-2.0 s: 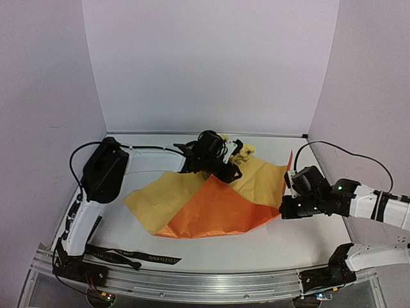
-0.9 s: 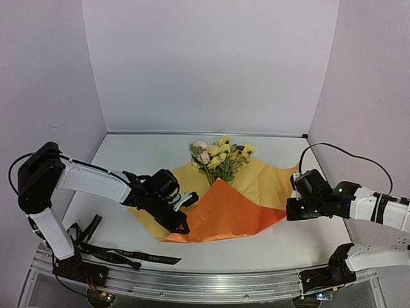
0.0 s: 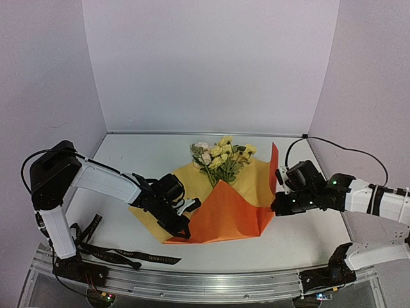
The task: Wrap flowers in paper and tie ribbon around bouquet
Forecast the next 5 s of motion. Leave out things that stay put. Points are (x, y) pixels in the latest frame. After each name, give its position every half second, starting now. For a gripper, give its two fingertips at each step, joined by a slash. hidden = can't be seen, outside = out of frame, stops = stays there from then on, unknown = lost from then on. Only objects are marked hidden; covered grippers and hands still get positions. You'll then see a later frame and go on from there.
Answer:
orange and yellow wrapping paper: (208, 201) (200, 200) stops
robot's left gripper: (189, 237)/(189, 237) (190, 235)/(190, 235) (190, 234)/(190, 235) (185, 189)/(195, 190) (194, 173)/(207, 172) (194, 169)/(205, 168) (199, 171)/(199, 171) stops
robot's right gripper: (272, 207)/(272, 207) (227, 205)/(227, 205) (218, 209)/(218, 209) (218, 214)/(218, 215) (218, 216)/(218, 217) (217, 216)/(218, 217) (214, 215)/(220, 217) (229, 215)/(235, 220) (237, 222)/(242, 226) (243, 226)/(247, 230) (246, 228)/(250, 233)

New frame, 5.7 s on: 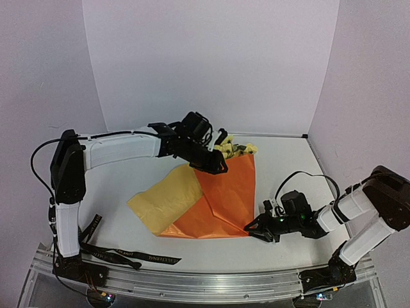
robot's left gripper: (221, 170)/(226, 171) (219, 211)/(222, 211) (216, 219)/(219, 219) (216, 219)/(219, 219) (216, 219)/(219, 220) (218, 219)/(220, 220) (217, 218)/(219, 219) (202, 212)/(205, 213) (172, 215)/(178, 215) (151, 237)/(160, 233) (157, 236)/(165, 229)
robot's right gripper: (245, 228)/(249, 232) (245, 228)/(249, 232) (243, 221)/(248, 226) (242, 210)/(246, 216) (244, 195)/(248, 202) (249, 178)/(252, 185) (247, 170)/(250, 177) (240, 200)/(245, 207) (231, 214)/(237, 218) (220, 221)/(228, 223) (208, 221)/(215, 223)

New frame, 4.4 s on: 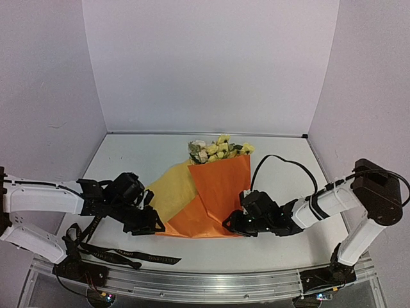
robot's left gripper: (154, 232)/(164, 230) (155, 234)/(164, 227) (159, 234)/(167, 226) (180, 223)/(188, 220) (183, 237)/(191, 236) (157, 239)/(166, 236) (146, 237)/(154, 231) (149, 237)/(155, 230) (151, 235)/(154, 230) (149, 226)/(149, 226) (156, 210)/(157, 209)
robot's right gripper: (224, 223)/(231, 225) (210, 219)/(217, 222) (203, 224)/(210, 226) (202, 228)/(208, 230) (201, 230)/(207, 231) (200, 230)/(205, 231) (199, 230)/(204, 231) (198, 230)/(203, 231) (198, 230)/(203, 232) (195, 231)/(200, 233) (189, 232)/(195, 233)

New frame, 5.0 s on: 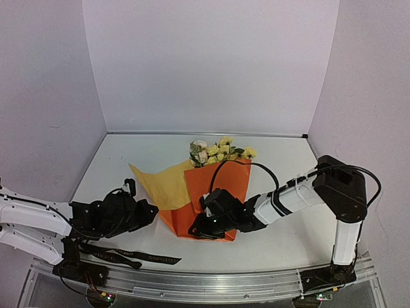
orange and yellow wrapping paper: (199, 196) (201, 196) (202, 196) (204, 196) (206, 195) (207, 195) (207, 195) (210, 195) (213, 194) (216, 193) (217, 194)
robot's left gripper: (156, 210)/(157, 209) (159, 205)/(159, 205) (161, 205)/(161, 205) (163, 204)/(163, 203) (167, 201)/(167, 201) (168, 202)/(168, 201) (168, 201)/(169, 201) (176, 200)/(176, 199) (189, 200)/(189, 200) (225, 205)/(225, 205) (232, 215)/(232, 215)
robot's right gripper: (189, 232)/(195, 233) (188, 233)/(196, 233) (208, 227)/(210, 226) (195, 240)/(195, 239) (195, 240)/(196, 240) (194, 235)/(194, 235) (190, 235)/(191, 235) (191, 237)/(191, 237) (207, 236)/(210, 235) (251, 229)/(259, 227) (246, 196)/(262, 200)

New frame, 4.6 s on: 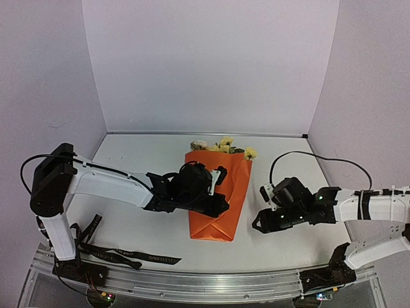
robot's left gripper: (227, 207)/(228, 208) (232, 214)/(232, 214) (236, 212)/(236, 212) (225, 203)/(234, 204) (206, 204)/(210, 205) (208, 216)/(212, 216) (210, 216)/(214, 216) (212, 214)/(215, 215) (208, 216)/(212, 216) (198, 227)/(200, 227) (192, 236)/(194, 236)
robot's right gripper: (253, 225)/(262, 224) (244, 192)/(260, 197) (237, 182)/(244, 186) (239, 181)/(239, 182) (240, 185)/(240, 185) (238, 188)/(244, 191) (236, 193)/(240, 195) (228, 215)/(230, 216) (229, 222)/(231, 223) stops

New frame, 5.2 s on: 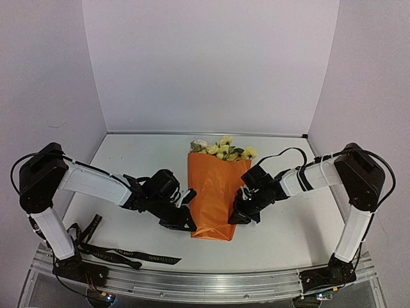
robot's left gripper: (193, 230)/(196, 230) (199, 222)/(201, 222) (196, 220)/(199, 219) (194, 205)/(197, 204) (197, 189)/(200, 187) (190, 175)/(193, 172) (190, 164)/(194, 160) (178, 150)/(182, 146) (172, 166)/(177, 161) (169, 184)/(175, 180) (99, 214)/(112, 202)
robot's right gripper: (229, 221)/(230, 222) (230, 221)/(231, 222) (231, 221)/(232, 222) (231, 221)/(232, 222) (231, 222)/(232, 222) (231, 222)/(232, 222) (231, 222)/(232, 222) (234, 222)/(235, 222) (240, 219)/(242, 220) (236, 211)/(242, 214) (233, 212)/(243, 213)

